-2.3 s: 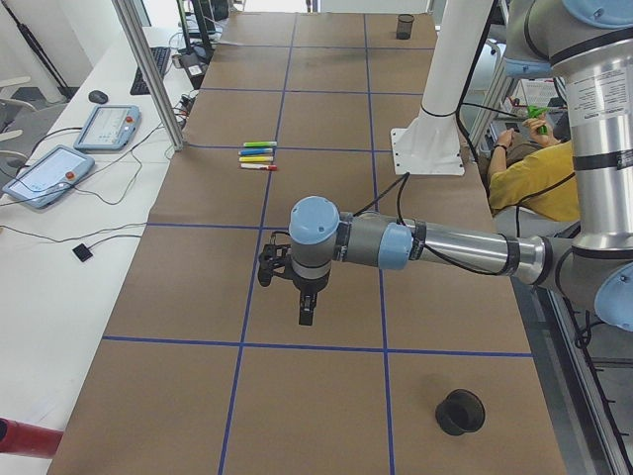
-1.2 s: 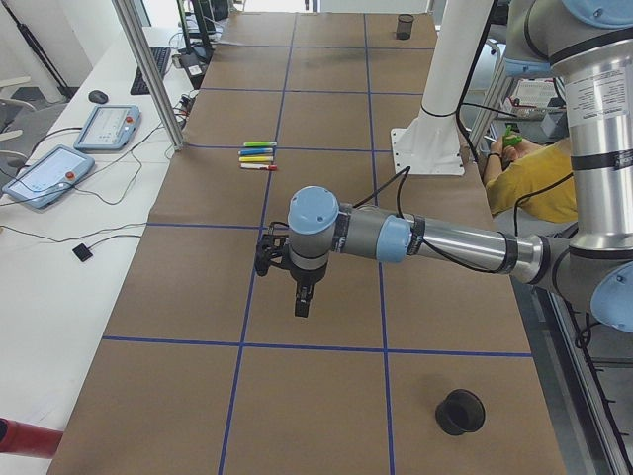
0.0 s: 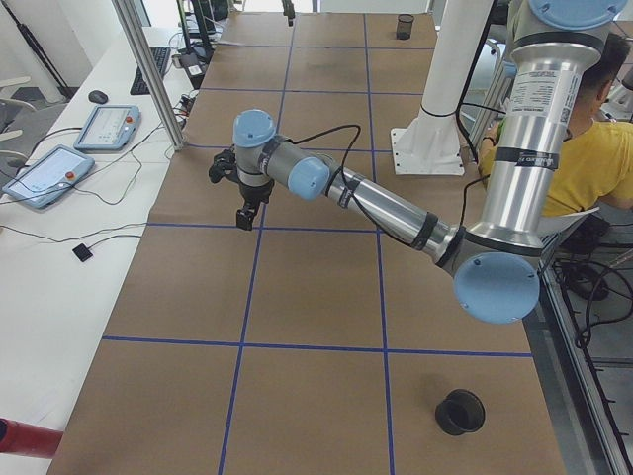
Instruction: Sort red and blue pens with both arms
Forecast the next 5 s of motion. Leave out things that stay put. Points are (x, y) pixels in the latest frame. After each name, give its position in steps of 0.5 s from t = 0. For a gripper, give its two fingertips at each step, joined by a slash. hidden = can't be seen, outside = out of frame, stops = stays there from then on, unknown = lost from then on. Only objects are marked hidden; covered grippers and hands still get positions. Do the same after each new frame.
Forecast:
white pen with red cap: hidden hidden (258, 166) (258, 166) (258, 166) (258, 166) (258, 166) (257, 164) (256, 161) (254, 159) (274, 176)
right gripper: (243, 230)/(245, 224) (244, 206)/(249, 204) (246, 184)/(253, 185) (251, 172)/(258, 173) (257, 163)/(264, 163) (262, 165)/(267, 164) (267, 168)/(271, 164) (267, 166)/(270, 162) (268, 164)/(270, 160) (268, 162)/(269, 158) (289, 182)/(290, 177)

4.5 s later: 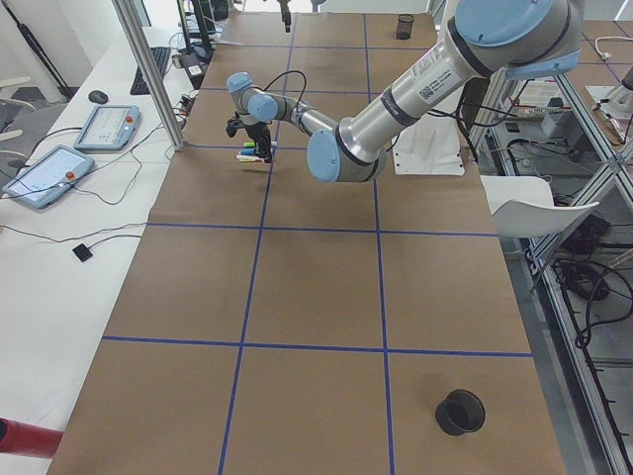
white pen with red cap: (254, 158) (275, 177) (296, 196) (323, 222) (371, 266) (418, 310) (452, 349) (472, 382) (493, 415) (494, 410) (484, 415)
right gripper: (268, 162)/(269, 158) (291, 183)/(292, 179) (314, 204)/(314, 199) (344, 231)/(344, 226) (393, 275)/(393, 269) (441, 319)/(443, 313) (477, 358)/(479, 352) (499, 392)/(502, 386) (521, 425)/(524, 418) (523, 421)/(526, 413) (522, 426)/(528, 407)

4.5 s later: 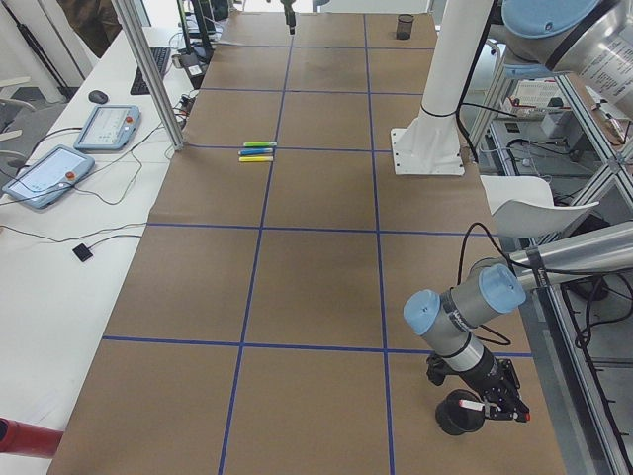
white pen with red cap: (494, 410) (483, 415) (472, 420) stops
right gripper: (523, 421)/(526, 413) (522, 426)/(528, 407) (521, 432)/(529, 401) (494, 422)/(507, 385) (445, 398)/(462, 361) (392, 370)/(402, 349) (357, 352)/(359, 344) (343, 345)/(345, 338) (336, 346)/(338, 339) (335, 353)/(336, 346) (334, 359)/(335, 352)
left gripper: (292, 35)/(292, 32) (292, 35)/(292, 32) (293, 35)/(293, 32) (293, 35)/(293, 32) (293, 35)/(293, 32) (289, 39)/(289, 36) (279, 54)/(279, 51) (266, 78)/(266, 74) (261, 101)/(261, 97) (263, 122)/(263, 118) (264, 142)/(264, 138)

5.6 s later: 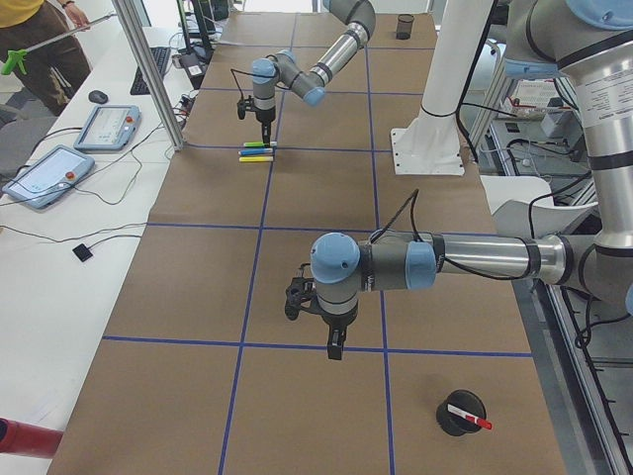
blue pen: (256, 151) (256, 151) (256, 151) (256, 151) (254, 143) (251, 135) (248, 126) (269, 99) (290, 70) (312, 44) (340, 26)
right gripper: (334, 359)/(335, 352) (334, 359)/(335, 352) (334, 359)/(335, 352) (334, 359)/(335, 352) (333, 359)/(334, 352) (331, 358)/(332, 351) (329, 357)/(330, 350) (323, 359)/(324, 352) (317, 361)/(318, 355) (312, 363)/(313, 356) (312, 363)/(313, 356)
left gripper: (267, 148)/(267, 144) (269, 153)/(269, 149) (269, 154)/(269, 150) (270, 154)/(270, 150) (268, 145)/(268, 141) (266, 136)/(266, 132) (264, 127)/(264, 123) (283, 98)/(283, 94) (303, 68)/(303, 64) (325, 39)/(324, 37) (351, 19)/(349, 17)

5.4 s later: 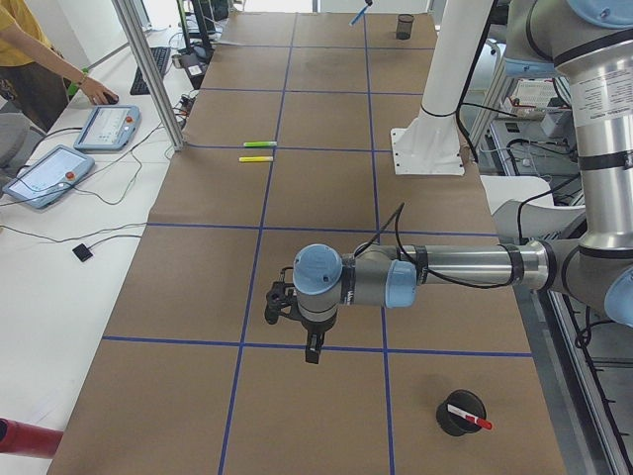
blue pen: (360, 14) (377, 11) (395, 9) (412, 6) (412, 7) (410, 12) (407, 18) (405, 23) stops

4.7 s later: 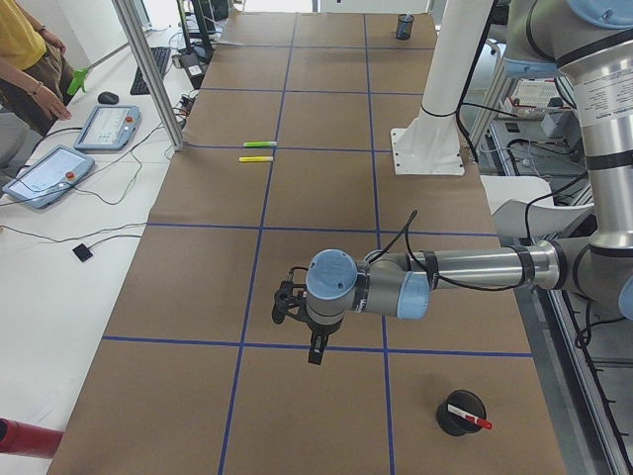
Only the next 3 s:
right gripper: (314, 364)/(315, 357) (307, 360)/(309, 353) (300, 354)/(302, 347) (296, 348)/(298, 341) (294, 344)/(296, 337) stops

